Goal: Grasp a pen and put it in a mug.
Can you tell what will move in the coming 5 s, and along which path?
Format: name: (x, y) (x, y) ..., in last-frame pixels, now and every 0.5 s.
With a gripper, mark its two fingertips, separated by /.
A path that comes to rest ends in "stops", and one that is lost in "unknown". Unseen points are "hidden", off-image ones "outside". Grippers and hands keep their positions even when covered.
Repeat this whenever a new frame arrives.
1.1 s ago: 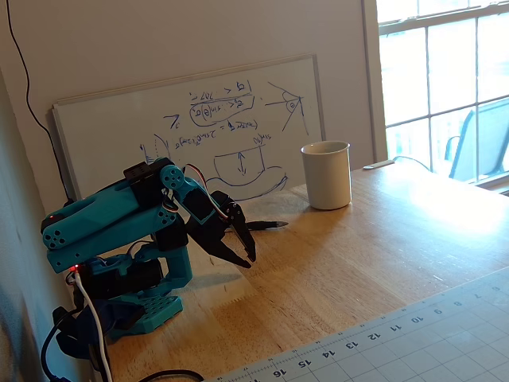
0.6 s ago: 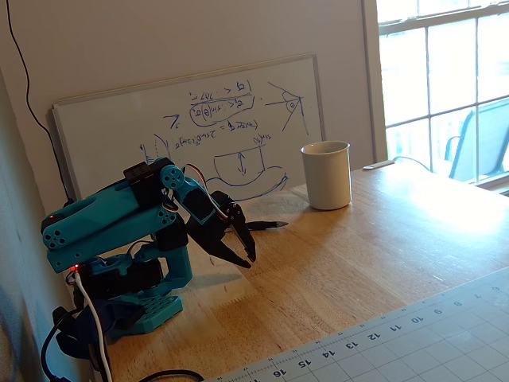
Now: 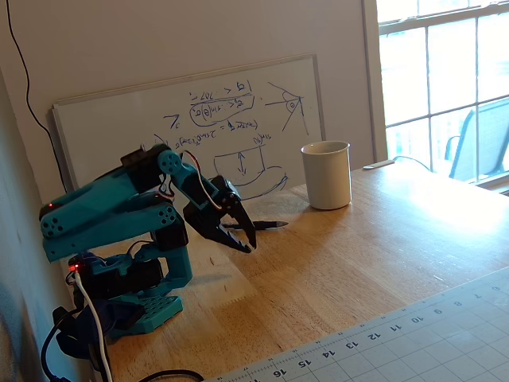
black pen: (246, 227) (246, 227) (246, 227) (246, 227) (246, 227) (246, 227) (245, 226) (244, 225) (262, 201) (301, 146) (309, 104)
gripper: (252, 253)/(254, 252) (265, 210)/(286, 206) (270, 190)/(285, 205) (256, 207)/(263, 223) (257, 213)/(261, 231) (256, 223)/(259, 240) (256, 225)/(257, 231) (255, 225)/(256, 228) (272, 199)/(273, 203) (309, 142)/(314, 143) (301, 66)/(307, 67)

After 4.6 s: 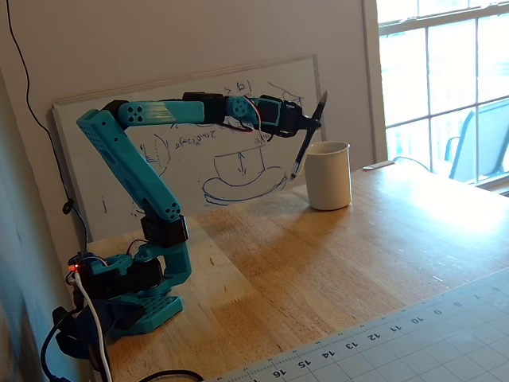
black pen: (309, 135) (309, 96) (318, 101) (330, 131) (334, 156) (328, 167) stops
gripper: (313, 127)/(318, 128) (302, 66)/(307, 66) (317, 88)/(322, 87) (319, 109)/(324, 108) (317, 94)/(335, 92) (318, 135)/(335, 120) (272, 197)/(280, 188) (254, 247)/(262, 240) (252, 262)/(260, 255) (251, 263)/(251, 263) (251, 263)/(251, 263)

